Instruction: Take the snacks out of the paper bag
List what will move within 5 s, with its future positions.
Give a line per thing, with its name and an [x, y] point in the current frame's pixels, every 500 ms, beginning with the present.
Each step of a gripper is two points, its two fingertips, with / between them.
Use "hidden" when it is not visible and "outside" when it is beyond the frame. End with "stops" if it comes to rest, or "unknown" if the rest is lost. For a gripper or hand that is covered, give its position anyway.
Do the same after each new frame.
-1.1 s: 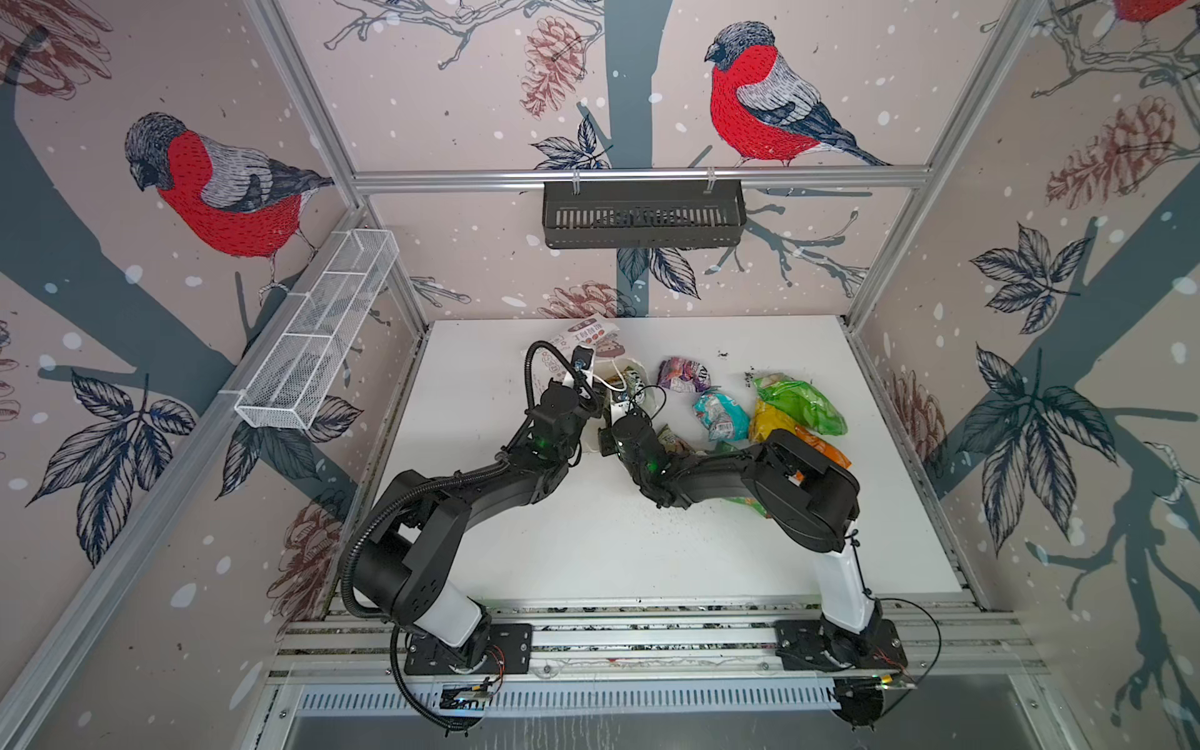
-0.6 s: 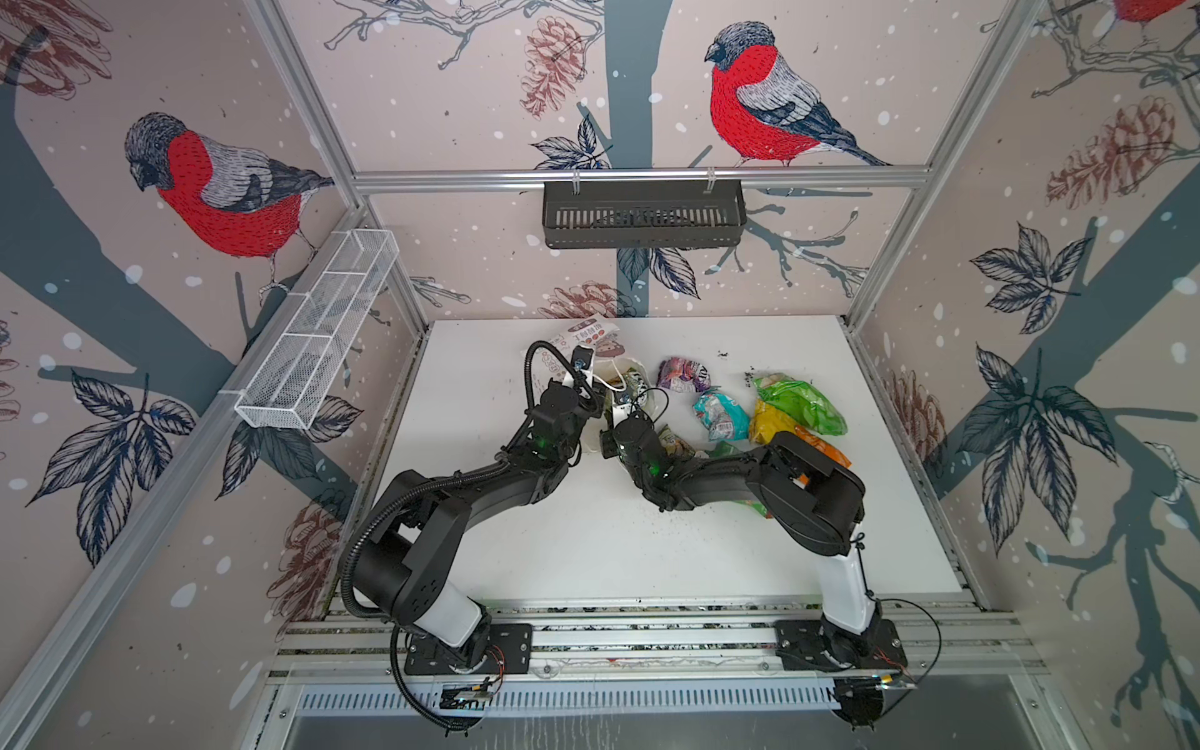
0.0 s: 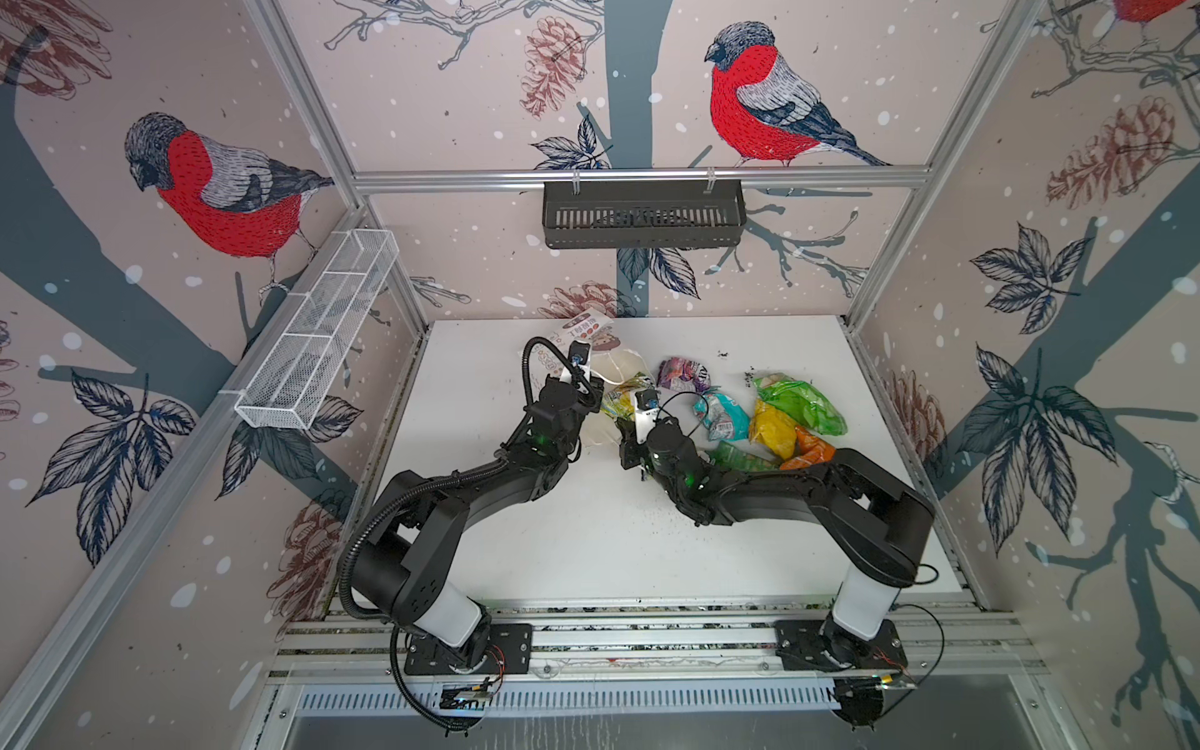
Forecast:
printed white paper bag: [594, 379] [592, 379] [587, 382] [580, 387] [576, 388] [577, 388] [581, 384] [584, 381] [581, 382] [573, 384] [571, 386]
small yellow-green snack packet: [624, 396] [637, 399] [657, 398] [672, 396] [655, 406] stops
robot's left gripper: [584, 357]/[586, 357] [580, 357]/[582, 357] [571, 359]/[573, 359] [557, 366]/[559, 366] [555, 367]/[557, 367] [557, 367]/[558, 367] [560, 367]/[562, 368] [550, 360]/[588, 365] [535, 368]/[584, 374] [556, 375]/[602, 392] [584, 408]/[624, 429]
robot's right gripper: [620, 418]/[626, 416] [631, 416]/[637, 414] [654, 414]/[660, 412] [668, 411]/[674, 411] [654, 418]/[661, 418] [650, 418]/[681, 419] [658, 409]/[697, 411] [669, 401]/[712, 403] [701, 398]/[748, 404] [748, 383]/[797, 397] [745, 381]/[794, 394]

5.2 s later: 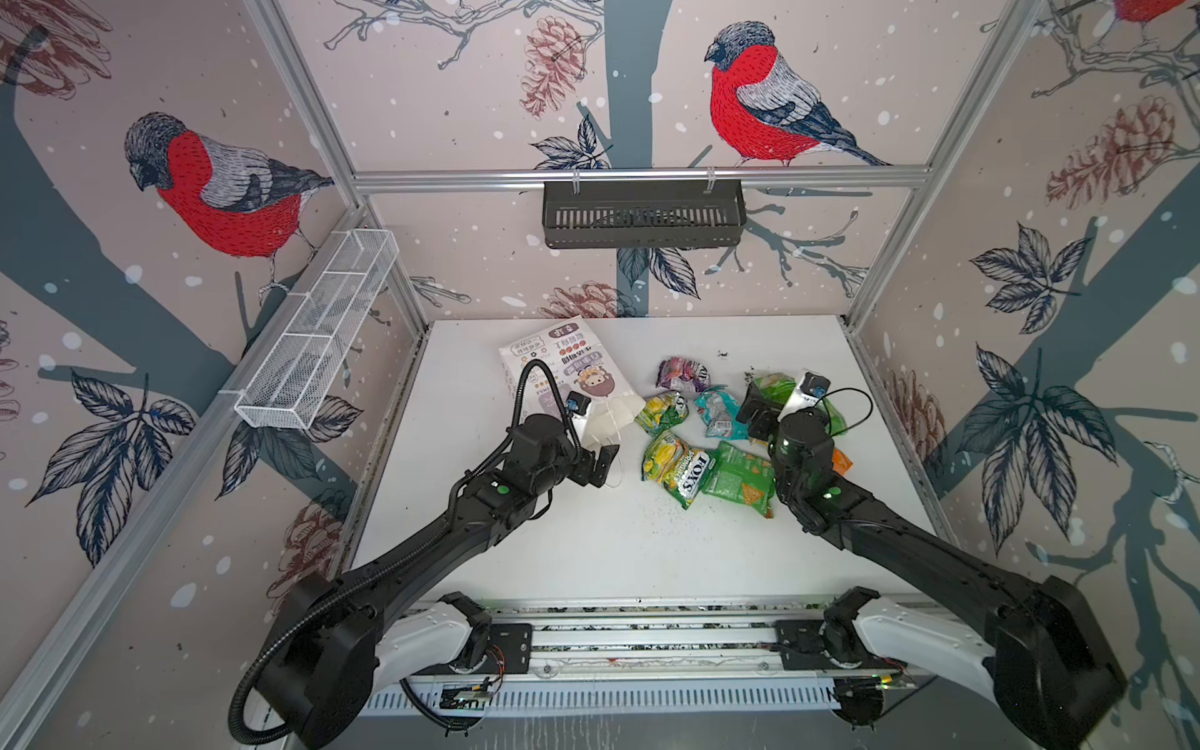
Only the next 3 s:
robot's left gripper: [577, 427]/[618, 448] [509, 434]/[560, 439] [448, 441]/[499, 428] [446, 437]/[495, 425] stops
robot's right gripper: [753, 384]/[801, 399] [773, 390]/[824, 406] [805, 407]/[856, 427] [819, 408]/[870, 429] [812, 414]/[862, 432] stops

